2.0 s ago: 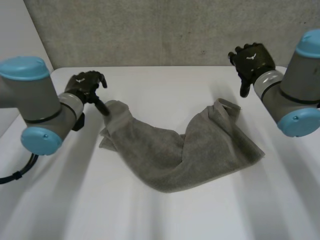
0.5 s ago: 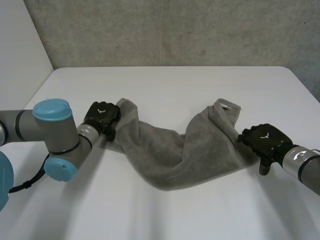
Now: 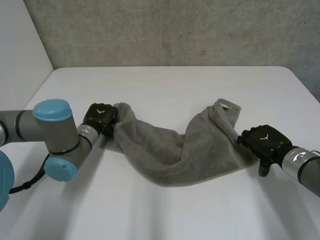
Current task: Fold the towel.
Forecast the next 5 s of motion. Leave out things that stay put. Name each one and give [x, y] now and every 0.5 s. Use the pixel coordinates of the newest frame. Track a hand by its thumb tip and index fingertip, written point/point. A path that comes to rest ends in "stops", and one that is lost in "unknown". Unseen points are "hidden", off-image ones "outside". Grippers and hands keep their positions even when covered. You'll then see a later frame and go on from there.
grey towel: [182, 147] [178, 139] [173, 135] [171, 135] [171, 124] [169, 112] [163, 103] [157, 94] [166, 113] [170, 117] [169, 125]
left hand: [111, 135]/[115, 121] [94, 97]/[97, 89] [92, 91]/[95, 81] [93, 93]/[97, 82] [90, 78]/[92, 68] [87, 71]/[89, 61] [86, 77]/[88, 67] [85, 82]/[87, 72] [76, 122]/[79, 111] [83, 127]/[86, 109] [90, 134]/[95, 106]
right hand: [262, 175]/[238, 142] [263, 171]/[241, 142] [254, 164]/[238, 139] [248, 156]/[236, 139] [265, 95]/[257, 82] [268, 68]/[260, 57] [251, 87]/[241, 77] [233, 106]/[223, 97] [259, 124]/[250, 114] [270, 118]/[262, 103] [260, 126]/[247, 98]

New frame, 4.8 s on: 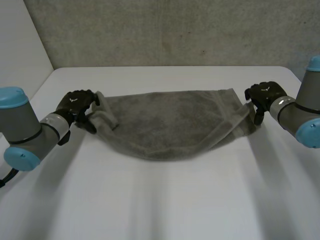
left hand: [94, 131]/[98, 104] [83, 137]/[90, 109] [73, 151]/[82, 127] [68, 159]/[78, 138] [70, 156]/[78, 140] [71, 154]/[78, 143] [75, 156]/[80, 142] [77, 157]/[81, 141] [75, 151]/[81, 140] [71, 141]/[76, 133] [63, 124]/[68, 116]
right hand: [258, 124]/[247, 98] [263, 130]/[246, 97] [273, 155]/[254, 126] [276, 170]/[257, 145] [270, 173]/[252, 148] [264, 176]/[247, 151] [264, 176]/[248, 152] [264, 176]/[248, 152] [265, 175]/[249, 152] [270, 168]/[255, 152] [280, 144]/[270, 135]

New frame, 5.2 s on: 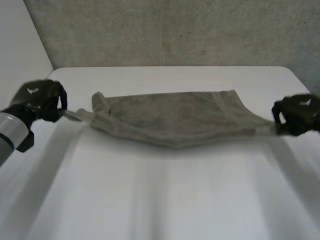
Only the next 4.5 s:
grey towel: [174, 118] [174, 121] [174, 124] [174, 127] [174, 128] [174, 128] [179, 128] [204, 129] [200, 132] [188, 135]
left hand: [59, 116]/[65, 108] [66, 110]/[72, 104] [73, 105]/[79, 99] [82, 102]/[87, 92] [92, 110]/[94, 82] [91, 125]/[92, 92] [90, 130]/[92, 96] [90, 130]/[91, 97] [93, 134]/[94, 100] [95, 138]/[98, 105]
right hand: [284, 131]/[278, 124] [276, 123]/[269, 117] [268, 115]/[261, 110] [259, 108]/[253, 98] [254, 113]/[246, 82] [267, 144]/[254, 114] [276, 138]/[267, 123] [231, 99]/[221, 86] [226, 113]/[216, 99] [235, 141]/[224, 128]

